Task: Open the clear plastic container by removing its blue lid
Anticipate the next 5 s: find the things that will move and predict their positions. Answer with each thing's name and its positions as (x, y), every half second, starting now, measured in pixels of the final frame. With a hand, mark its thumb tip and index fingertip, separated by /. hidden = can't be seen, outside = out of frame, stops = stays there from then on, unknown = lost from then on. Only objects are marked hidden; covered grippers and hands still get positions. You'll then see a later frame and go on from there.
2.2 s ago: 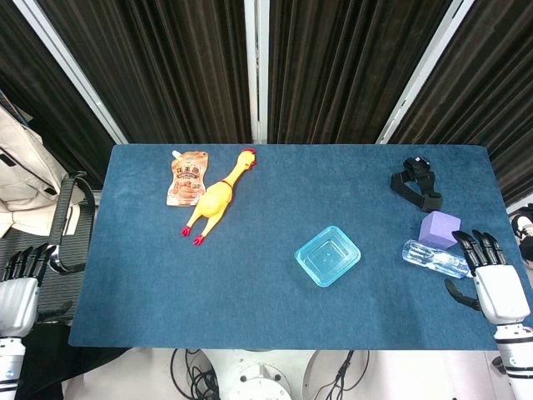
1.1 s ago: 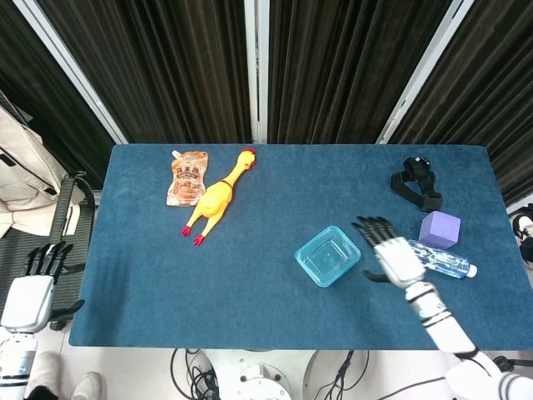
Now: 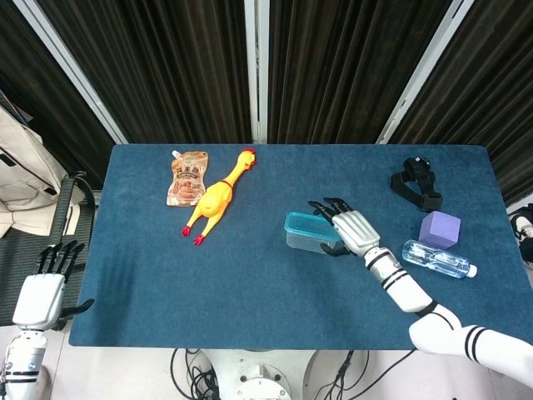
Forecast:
clear plastic container: (313, 236) (310, 246) (309, 245) (297, 262) (275, 290) (277, 295) (283, 295) (288, 296) (297, 294) (297, 294) (283, 276)
translucent blue lid: (314, 227) (310, 245) (310, 244) (297, 262) (275, 291) (277, 295) (283, 296) (289, 296) (297, 295) (297, 295) (283, 277)
left robot hand: (93, 300)/(84, 244) (92, 302)/(83, 245) (92, 303)/(82, 247) (94, 302)/(84, 246) (92, 305)/(82, 248) (94, 305)/(85, 248) (96, 305)/(87, 249) (98, 306)/(90, 250) (102, 305)/(95, 249) stops
right robot hand: (321, 245)/(309, 202) (337, 262)/(321, 222) (346, 240)/(329, 222) (334, 256)/(310, 238) (323, 295)/(293, 276) (317, 305)/(282, 286) (295, 293)/(261, 273) (279, 282)/(249, 259) (309, 297)/(277, 262) (319, 323)/(278, 289) (277, 301)/(241, 264)

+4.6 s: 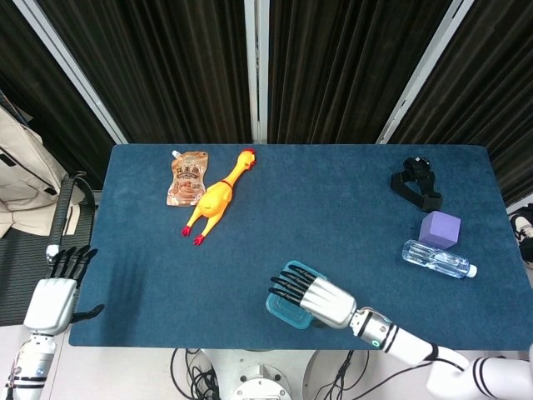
clear plastic container: (297, 294) (279, 272) (275, 266) stops
translucent blue lid: (297, 295) (280, 272) (275, 266) (275, 266) (275, 266) (275, 266) (276, 265) stops
left robot hand: (104, 306)/(97, 249) (103, 305)/(98, 248) (141, 296)/(151, 241) (197, 290)/(223, 238) (240, 292)/(269, 242) (258, 292)/(285, 242) (264, 289)/(288, 240) (267, 287)/(289, 239) stops
right robot hand: (311, 323)/(269, 290) (268, 296)/(233, 258) (304, 277)/(282, 232) (360, 264)/(353, 211) (378, 264)/(376, 209) (380, 270)/(378, 216) (368, 282)/(362, 231) (337, 292)/(324, 249) (313, 293)/(298, 255) (304, 289)/(289, 250) (302, 286)/(288, 247)

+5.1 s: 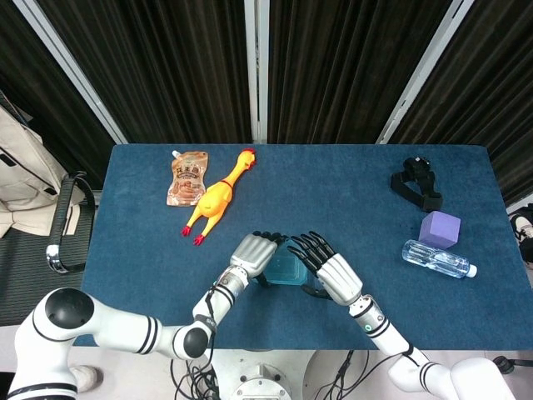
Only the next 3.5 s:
translucent blue lid: (277, 262) (277, 260) (277, 260) (280, 261) (281, 261) (286, 258) (304, 250) (338, 231)
left robot hand: (267, 286)/(287, 238) (267, 287)/(286, 238) (267, 288)/(286, 238) (268, 289)/(287, 242) (267, 290)/(290, 240) (261, 283)/(286, 232) (239, 273)/(258, 219) (212, 261)/(222, 206)
right robot hand: (301, 286)/(287, 247) (300, 284)/(286, 247) (298, 284)/(289, 261) (301, 285)/(297, 271) (304, 283)/(299, 275) (307, 281)/(302, 272) (328, 268)/(323, 257) (359, 248)/(357, 238)

